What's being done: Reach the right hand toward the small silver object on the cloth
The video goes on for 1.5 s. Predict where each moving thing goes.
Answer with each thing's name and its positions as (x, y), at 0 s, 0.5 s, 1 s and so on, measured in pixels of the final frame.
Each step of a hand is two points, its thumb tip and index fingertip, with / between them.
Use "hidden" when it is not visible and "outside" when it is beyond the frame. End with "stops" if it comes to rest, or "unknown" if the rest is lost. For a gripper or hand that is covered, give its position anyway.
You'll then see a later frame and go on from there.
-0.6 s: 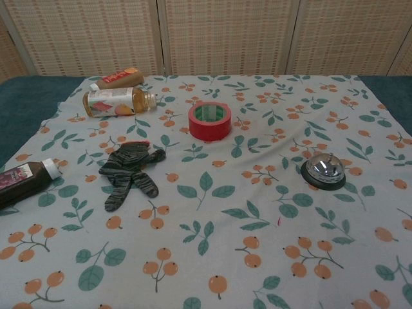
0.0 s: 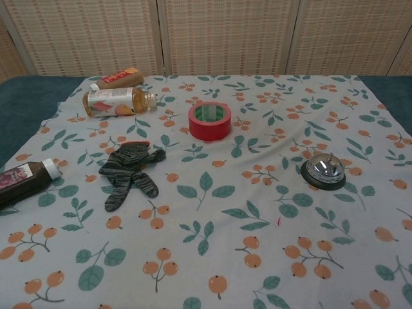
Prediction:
five-fingered robot hand: outside (386, 156)/(335, 133) (359, 174)/(316, 150) (396, 153)/(342, 125)

